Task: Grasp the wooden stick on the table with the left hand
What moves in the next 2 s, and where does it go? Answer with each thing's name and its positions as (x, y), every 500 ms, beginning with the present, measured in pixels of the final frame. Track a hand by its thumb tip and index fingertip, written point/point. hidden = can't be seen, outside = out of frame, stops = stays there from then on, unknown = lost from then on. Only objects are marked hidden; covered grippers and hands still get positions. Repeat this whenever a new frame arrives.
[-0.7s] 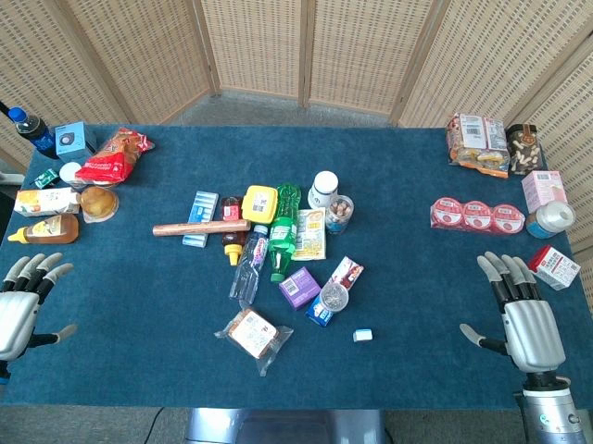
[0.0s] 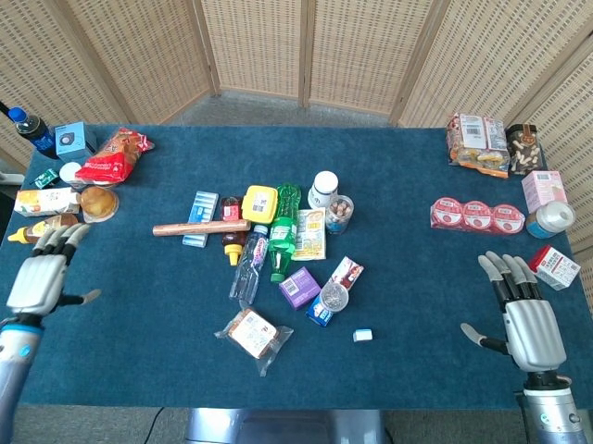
left robot hand: (99, 291)/(90, 226) (150, 268)/(144, 207) (189, 255)/(186, 206) (196, 250)/(190, 230) (193, 242)/(187, 222)

